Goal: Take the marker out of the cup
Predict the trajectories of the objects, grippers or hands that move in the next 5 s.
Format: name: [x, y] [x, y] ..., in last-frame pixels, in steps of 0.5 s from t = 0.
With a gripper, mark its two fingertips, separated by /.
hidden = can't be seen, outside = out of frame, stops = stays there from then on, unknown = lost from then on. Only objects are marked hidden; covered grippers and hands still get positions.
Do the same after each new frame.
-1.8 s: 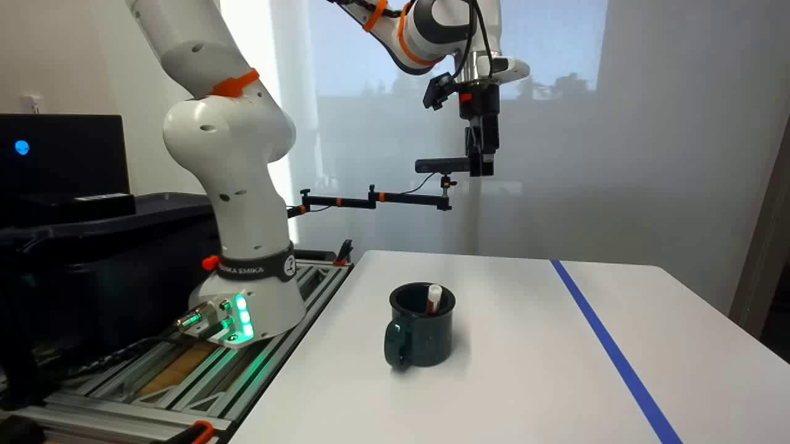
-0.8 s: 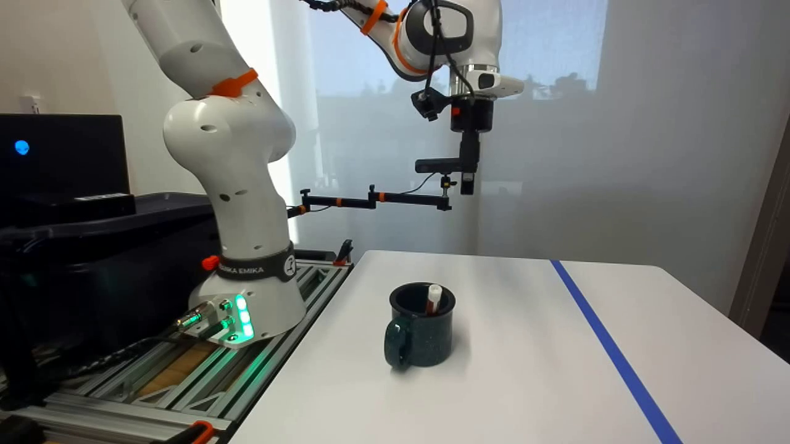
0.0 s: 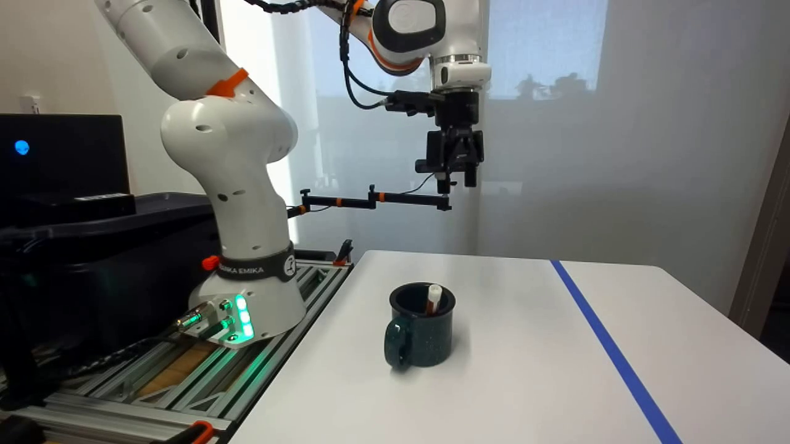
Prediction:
gripper: [445, 194]/[469, 188] [447, 199]/[483, 195] [446, 225]/[491, 222] [432, 258]/[483, 260] [430, 261]/[483, 265] [416, 257]/[468, 266] [413, 259]/[468, 270] [411, 267]/[467, 278] [406, 277]/[460, 290] [405, 287]/[460, 300] [422, 302]/[448, 307]

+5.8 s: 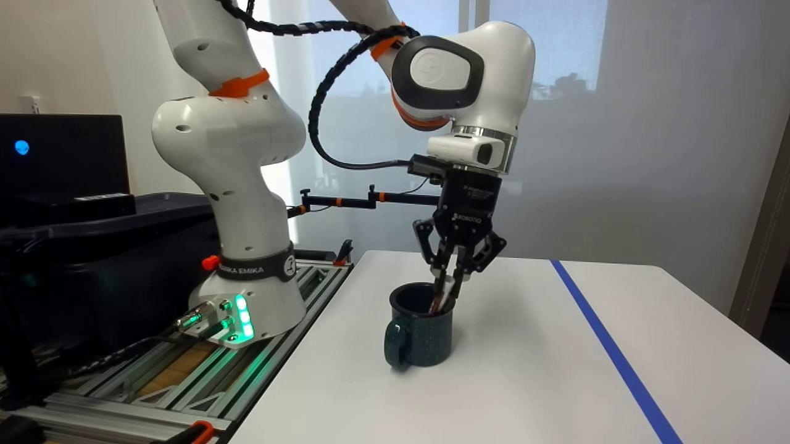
red and white marker: [436, 306] [435, 285] [433, 264] [467, 259] [490, 266] [495, 284] [485, 315] [490, 338] [491, 367] [512, 371] [545, 362]
gripper: [438, 294]/[451, 296] [438, 271]/[453, 272] [423, 258]/[438, 259] [452, 264]/[468, 263] [496, 271]/[511, 268] [488, 286]/[501, 283] [475, 321]/[489, 320] [480, 357]/[494, 356] [482, 382]/[496, 380] [480, 380]/[522, 370] [490, 336]/[536, 320]

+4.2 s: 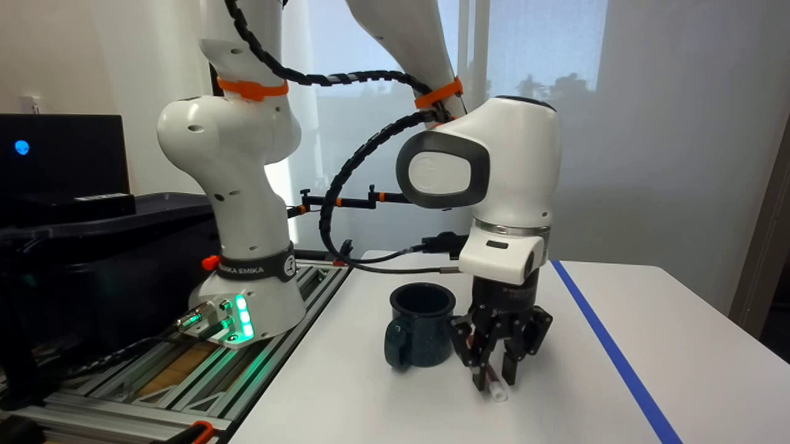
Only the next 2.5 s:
red and white marker: [491, 379] [525, 365] [559, 361] [591, 358] [616, 356] [639, 354]
gripper: [479, 385]/[505, 380] [485, 365]/[536, 351] [489, 319]/[528, 301] [499, 286]/[518, 266] [486, 264]/[498, 246] [481, 259]/[492, 243]

